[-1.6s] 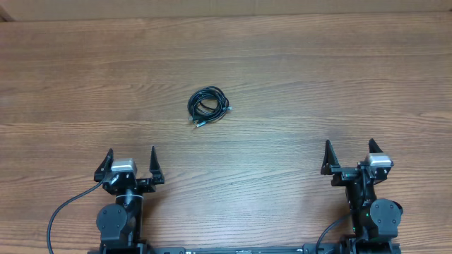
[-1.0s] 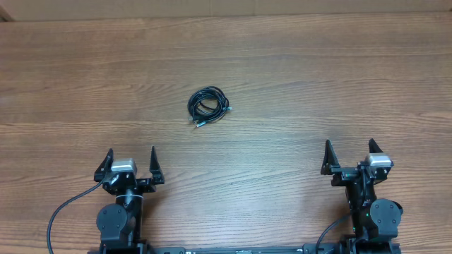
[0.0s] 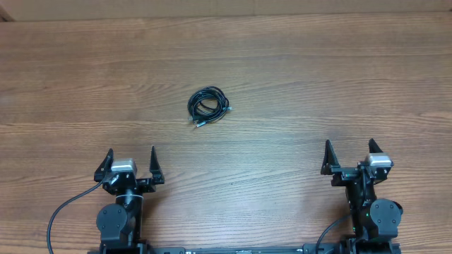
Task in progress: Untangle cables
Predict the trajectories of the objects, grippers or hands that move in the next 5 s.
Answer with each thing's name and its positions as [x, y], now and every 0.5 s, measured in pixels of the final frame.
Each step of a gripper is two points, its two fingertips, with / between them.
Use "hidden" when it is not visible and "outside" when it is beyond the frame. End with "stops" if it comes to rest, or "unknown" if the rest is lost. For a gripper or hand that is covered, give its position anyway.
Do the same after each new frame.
black cable: [209, 105] [209, 105] [209, 105] [209, 105] [209, 105] [207, 105] [207, 104] [205, 99] [198, 87] [207, 91] [213, 93]
long black cable with silver plug: [208, 107] [208, 107] [208, 107] [208, 107] [208, 106] [207, 106] [207, 106] [204, 101] [198, 88] [206, 93] [213, 95]
short black USB cable: [210, 105] [210, 105] [210, 105] [210, 105] [210, 105] [208, 105] [208, 104] [206, 100] [200, 89] [208, 94] [215, 96]
robot's left gripper: [113, 151]/[151, 147] [147, 138]/[182, 162] [149, 101]/[183, 110] [160, 114]/[193, 105] [176, 101]/[208, 93] [181, 106]/[197, 102] [187, 96]/[187, 96] [188, 114]/[200, 112] [188, 93]/[188, 93] [205, 74]/[205, 74] [200, 71]/[201, 71]

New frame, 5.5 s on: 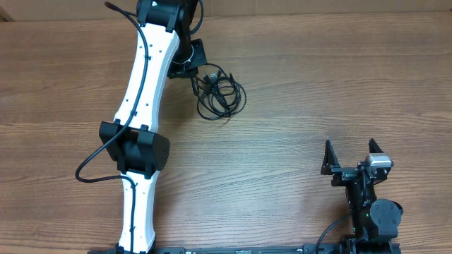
black cable: [218, 92] [222, 95] [220, 93] [218, 111] [218, 110] [220, 107] [229, 105] [229, 105] [231, 107] [224, 103] [224, 69]
long black cable with silver plug: [218, 95] [220, 96] [218, 97] [215, 114] [210, 114] [192, 114] [181, 118] [180, 118] stops
short black USB cable: [221, 95] [224, 96] [223, 98] [225, 113] [223, 113] stops
robot's left gripper: [192, 76]/[192, 76] [211, 79]/[211, 79] [216, 71]/[216, 71] [214, 93]/[214, 92] [204, 86]/[204, 86] [197, 87]/[198, 87] [181, 94]/[207, 90] [192, 115]/[222, 106] [207, 122]/[217, 118] [212, 105]/[212, 105] [216, 32]/[216, 32]
robot's right gripper: [330, 141]/[369, 140] [330, 141]/[369, 140] [330, 141]/[369, 140] [330, 141]/[369, 140] [330, 141]/[369, 140] [327, 141]/[365, 139] [300, 174]/[326, 142] [317, 155]/[351, 135] [304, 143]/[322, 137] [303, 131]/[321, 132] [303, 120]/[323, 129]

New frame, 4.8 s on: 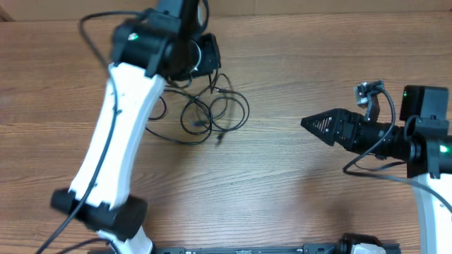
black cable: [208, 95] [247, 30] [194, 46] [194, 21] [131, 23] [88, 36] [82, 39] [78, 38] [74, 37] stops
robot's left gripper: [211, 61]/[211, 61] outside outside outside outside [35, 47]/[58, 30] [85, 50]/[109, 37] [92, 51]/[116, 44] [96, 57]/[122, 55] [83, 59]/[111, 57] [93, 59]/[111, 57]

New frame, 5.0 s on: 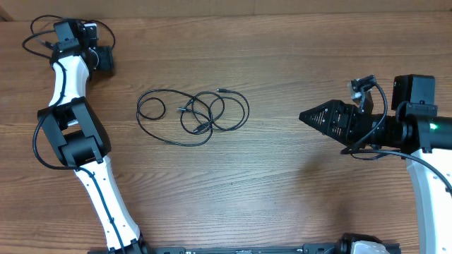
black cable: [74, 37] [55, 43] [47, 46] stops
long black cable with silver plug: [177, 117] [177, 117] [177, 117] [177, 117] [177, 117] [177, 118] [176, 117] [172, 114] [172, 111] [172, 110] [174, 99]
robot's left gripper: [93, 59]/[111, 57] [91, 66]/[91, 66] [61, 63]/[88, 49] [118, 73]/[135, 51] [137, 103]/[165, 86] [140, 105]/[169, 87] [155, 108]/[175, 94] [144, 98]/[163, 87] [147, 90]/[159, 83] [155, 88]/[155, 88] [166, 64]/[167, 64]

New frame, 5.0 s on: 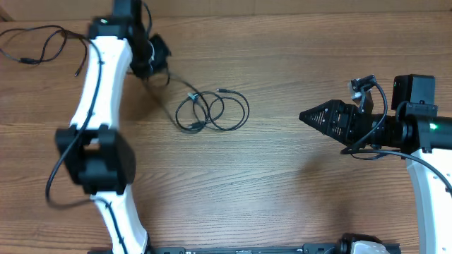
long black cable with silver plug: [174, 99] [161, 61] [160, 50] [129, 53] [79, 65] [40, 81] [44, 108] [43, 114] [43, 122] [44, 130] [47, 129]
robot's left gripper: [166, 64]/[167, 64] outside outside outside outside outside outside outside [40, 113]/[40, 113] [55, 117]/[55, 117] [84, 111]/[84, 111]

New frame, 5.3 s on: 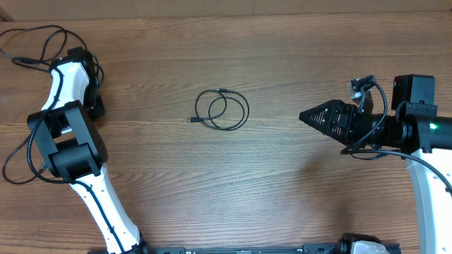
long black cable with silver plug: [50, 126] [52, 124] [53, 120] [54, 115] [54, 116] [53, 117] [48, 111] stops
robot's left gripper: [80, 124]/[83, 124] [52, 121]/[86, 112] [36, 129]/[56, 100] [43, 134]/[55, 104] [43, 131]/[53, 105] [52, 128]/[54, 124] [44, 107]/[44, 106] [49, 110]/[56, 104] [78, 81]/[100, 67] [86, 86]/[115, 79] [100, 96]/[100, 96]
robot's right gripper: [302, 117]/[321, 128] [302, 117]/[321, 128] [302, 117]/[321, 128] [302, 117]/[321, 128] [302, 117]/[321, 128] [302, 117]/[321, 128] [302, 117]/[321, 128] [302, 117]/[321, 128] [314, 119]/[342, 130] [319, 120]/[349, 130] [319, 120]/[349, 130]

